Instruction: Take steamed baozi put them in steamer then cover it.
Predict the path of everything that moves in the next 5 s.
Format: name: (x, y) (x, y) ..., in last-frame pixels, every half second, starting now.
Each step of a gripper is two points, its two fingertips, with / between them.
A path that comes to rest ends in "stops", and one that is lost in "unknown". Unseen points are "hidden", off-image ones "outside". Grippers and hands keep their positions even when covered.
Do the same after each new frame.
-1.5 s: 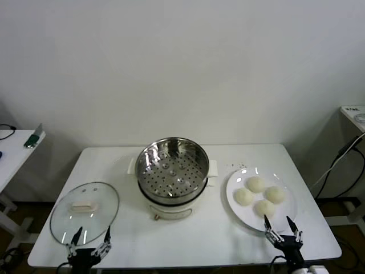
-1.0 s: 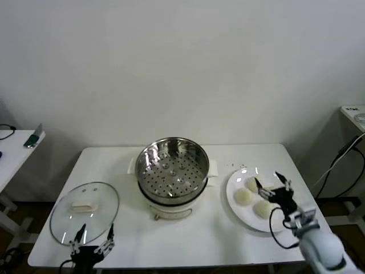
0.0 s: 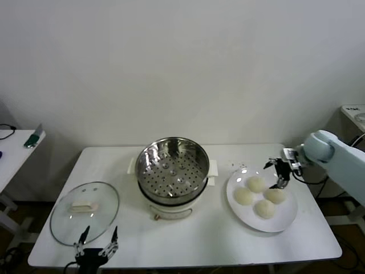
white baozi: (255, 184) (254, 180) (252, 175) (251, 170) (213, 142) (182, 149) (175, 156) stops
robot's left gripper: (88, 226)/(115, 225) (88, 225)/(115, 225) (89, 224)/(115, 224) (89, 223)/(115, 224) (87, 221)/(113, 221) (89, 221)/(115, 221) (90, 219)/(116, 219) (90, 218)/(116, 218) (90, 217)/(116, 217) (92, 218)/(117, 219) (91, 221)/(117, 222)
robot's right gripper: (261, 170)/(267, 189) (258, 174)/(264, 191) (255, 176)/(259, 190) (242, 148)/(248, 161) (190, 132)/(205, 141) (171, 149)/(186, 152) (168, 155)/(183, 157) (167, 146)/(187, 150) (223, 135)/(239, 150) (249, 173)/(257, 193) (248, 187)/(252, 207)

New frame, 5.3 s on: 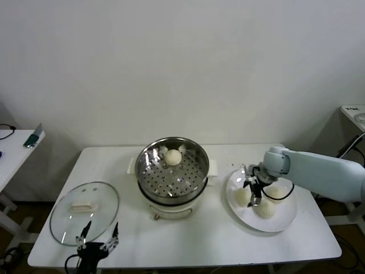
white baozi: (244, 196) (232, 175) (220, 154) (201, 140) (163, 155) (157, 167) (155, 171) stops
robot's right gripper: (244, 188)/(247, 207) (243, 186)/(245, 200) (235, 155)/(240, 169) (183, 132)/(186, 147) (159, 154)/(162, 168) (155, 163)/(158, 177) (159, 158)/(163, 177) (220, 154)/(226, 174) (260, 182)/(267, 203) (268, 199)/(274, 219) (267, 201)/(272, 220)

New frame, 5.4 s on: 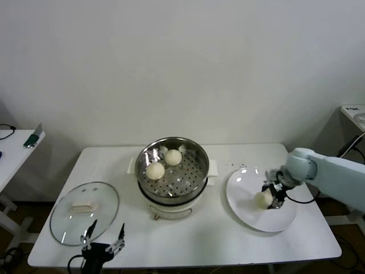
white baozi: (263, 200) (231, 169) (199, 160) (177, 180) (171, 187) stops
white baozi: (275, 195) (275, 195) (275, 195) (275, 195) (275, 195) (275, 195) (275, 195) (275, 195) (275, 195) (268, 182) (237, 156)
robot's right gripper: (263, 188)/(269, 205) (229, 145)/(243, 160) (185, 157)/(204, 163) (167, 180)/(186, 183) (161, 184)/(182, 187) (193, 151)/(214, 161) (263, 152)/(275, 170) (278, 176)/(285, 195) (276, 186)/(281, 204) (274, 181)/(278, 195) (233, 139)/(237, 155)

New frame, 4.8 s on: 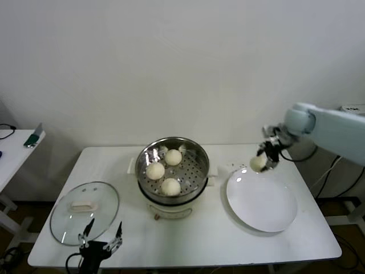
white baozi: (259, 163) (204, 146) (194, 162) (190, 169) stops
robot's left gripper: (93, 218)/(120, 221) (92, 216)/(119, 219) (91, 218)/(118, 220) (91, 217)/(118, 219) (90, 216)/(117, 218) (85, 208)/(112, 210) (81, 199)/(108, 200) (60, 192)/(89, 197) (65, 196)/(79, 207) (73, 198)/(79, 210) (75, 193)/(80, 202)
robot's right gripper: (255, 153)/(259, 168) (202, 141)/(207, 157) (191, 158)/(195, 174) (189, 163)/(195, 180) (187, 144)/(190, 164) (213, 110)/(203, 127) (261, 123)/(243, 133) (289, 168)/(268, 173) (288, 196)/(266, 199) (289, 205)/(267, 207) (291, 209)/(268, 210)

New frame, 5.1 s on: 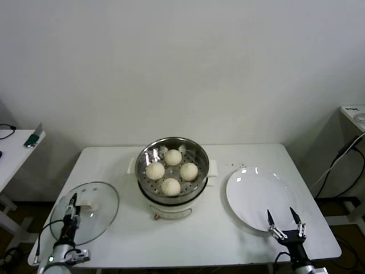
glass lid with white handle: (85, 213) (79, 203) (73, 193) (87, 168) (139, 164) (158, 164) (169, 166) (172, 166) stops
robot's left gripper: (76, 194)/(79, 202) (77, 195)/(78, 197) (64, 182)/(65, 183) (73, 150)/(74, 152) (128, 144)/(129, 146) (165, 144)/(165, 146) (169, 147)/(170, 148) (168, 148)/(168, 149) (169, 149)/(169, 151) (165, 146)/(170, 158) (120, 148)/(139, 162)
robot's right gripper: (291, 208)/(268, 210) (291, 207)/(268, 208) (292, 207)/(269, 209) (290, 207)/(267, 209) (291, 205)/(267, 206) (294, 205)/(270, 206) (296, 206)/(272, 206) (299, 207)/(275, 206) (297, 207)/(273, 207) (292, 207)/(269, 207) (290, 206)/(266, 205)

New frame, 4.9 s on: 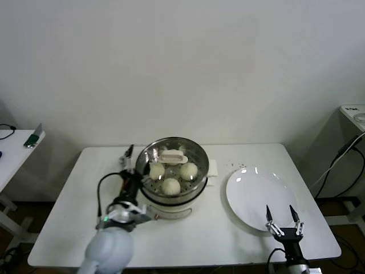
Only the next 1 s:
robot's left gripper: (134, 145)/(149, 160) (89, 174)/(114, 182) (79, 201)/(105, 204)

